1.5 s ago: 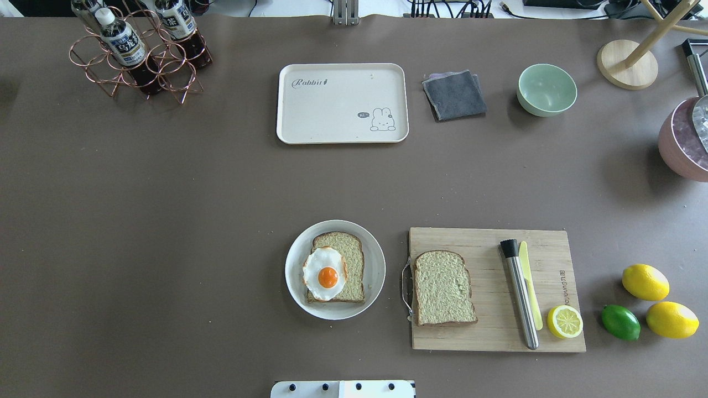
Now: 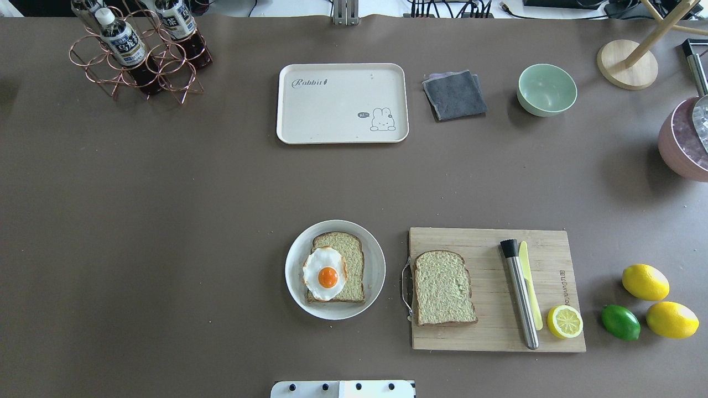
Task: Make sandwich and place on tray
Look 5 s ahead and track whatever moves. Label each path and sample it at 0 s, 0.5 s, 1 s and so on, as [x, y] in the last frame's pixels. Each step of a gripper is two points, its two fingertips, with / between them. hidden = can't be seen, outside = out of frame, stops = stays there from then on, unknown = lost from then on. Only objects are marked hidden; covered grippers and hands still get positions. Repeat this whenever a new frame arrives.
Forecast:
robot's left gripper: outside outside outside outside outside outside outside outside outside outside [50, 127]/[85, 123]
robot's right gripper: outside outside outside outside outside outside outside outside outside outside [689, 106]/outside

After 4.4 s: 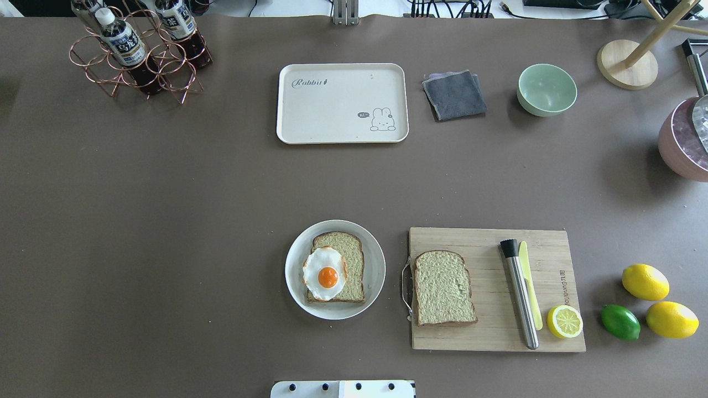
robot's left gripper: outside [37, 127]/[72, 124] [98, 131]/[133, 125] [140, 145]/[176, 135] [151, 149]/[186, 139] stops
robot's right gripper: outside [703, 106]/outside [614, 116]/[646, 122] [553, 149]/[584, 156] [507, 203]/[541, 208] [468, 246]/[504, 248] [454, 266]/[490, 267] [449, 277]/[482, 277] [444, 281]/[467, 282] [451, 282]/[467, 283] [455, 280]/[458, 280]

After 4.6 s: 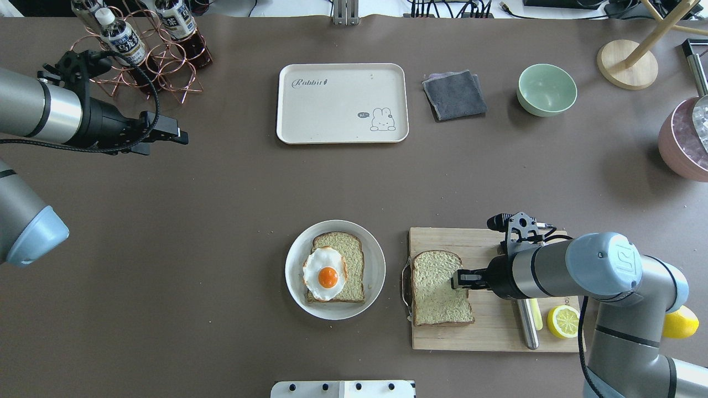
plain bread slice: [441, 289] [434, 283] [411, 274] [363, 262] [338, 256] [334, 257] stops
robot's left gripper: [151, 150]/[186, 140] [151, 151]/[186, 141] [150, 151]/[185, 141] [149, 151]/[184, 141] [148, 152]/[183, 141] [148, 152]/[183, 141] [149, 151]/[184, 141] [173, 158]/[209, 149] [221, 189]/[256, 181] [261, 234]/[292, 229] [286, 259]/[301, 256]
robot's right gripper: [452, 282]/[467, 283] [454, 279]/[457, 279] [435, 270]/[438, 270] [382, 255]/[384, 255] [356, 250]/[359, 251] [354, 253]/[357, 254] [343, 250]/[366, 255] [351, 220]/[388, 232] [389, 178]/[428, 195] [425, 159]/[462, 179] [437, 159]/[474, 179]

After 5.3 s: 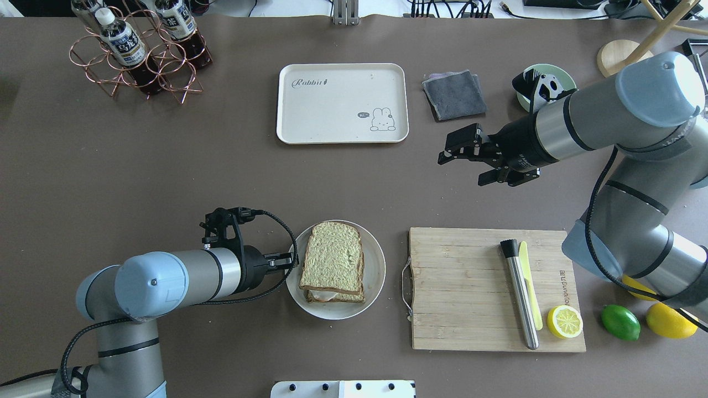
plain bread slice: [332, 259] [332, 259] [332, 259] [335, 248] [332, 225] [334, 190] [338, 153] [337, 127] [337, 102] [337, 88] [337, 91]
round white plate: [335, 270] [335, 270] [335, 270] [337, 262] [334, 240] [337, 205] [341, 167] [341, 141] [340, 114] [340, 99] [339, 102]
plain bread slice: [336, 268] [336, 268] [336, 268] [338, 258] [336, 236] [338, 202] [343, 165] [342, 139] [341, 114] [341, 99] [341, 102]
fried egg: [324, 273] [324, 273] [324, 273] [328, 263] [326, 241] [329, 206] [334, 168] [334, 142] [334, 116] [335, 101] [334, 105]
robot's left gripper: [287, 261]/[299, 259] [284, 261]/[296, 260] [285, 262]/[295, 261] [290, 261]/[292, 261] [289, 249]/[290, 249] [288, 208]/[289, 207] [291, 166]/[292, 166] [290, 137]/[291, 137] [294, 120]/[295, 119] [298, 111]/[299, 111] [298, 114]/[299, 113]
robot's right gripper: [440, 160]/[477, 180] [441, 161]/[478, 180] [442, 161]/[479, 180] [442, 161]/[478, 179] [441, 161]/[478, 179] [439, 159]/[475, 177] [437, 149]/[473, 167] [438, 140]/[473, 158] [438, 136]/[474, 153] stops

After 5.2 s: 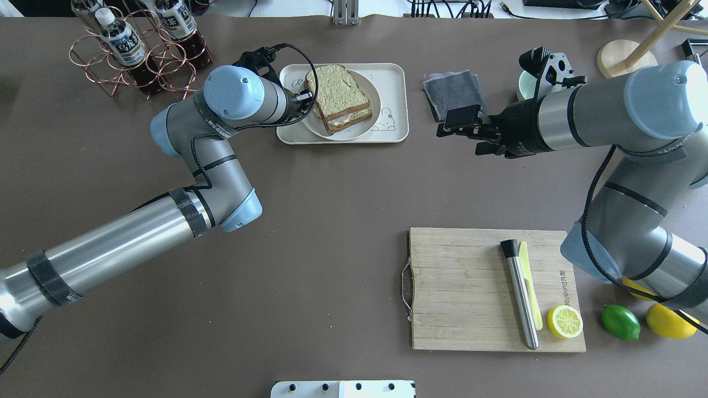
robot's left gripper: [299, 114]/[300, 113] [289, 117]/[311, 106] [281, 104]/[305, 91] [235, 106]/[271, 89] [193, 113]/[233, 96] [123, 97]/[170, 82] outside/[31, 76] outside outside outside outside
robot's right gripper: [439, 132]/[475, 148] [439, 132]/[475, 149] [439, 131]/[474, 148] [448, 123]/[484, 139] [482, 106]/[520, 120] [567, 94]/[610, 105] [689, 111]/outside outside outside stops

